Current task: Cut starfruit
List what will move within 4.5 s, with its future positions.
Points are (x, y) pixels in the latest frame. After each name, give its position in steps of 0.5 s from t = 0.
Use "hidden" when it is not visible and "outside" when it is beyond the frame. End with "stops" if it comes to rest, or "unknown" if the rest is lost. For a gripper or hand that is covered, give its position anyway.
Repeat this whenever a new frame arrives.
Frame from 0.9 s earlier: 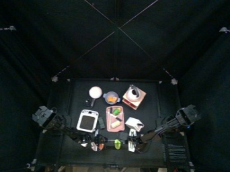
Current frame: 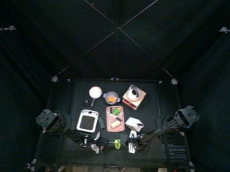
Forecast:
green starfruit half: (118, 142) (118, 142) (118, 142) (118, 142) (118, 142) (117, 141) (117, 141) (117, 141) (117, 139) (117, 135)

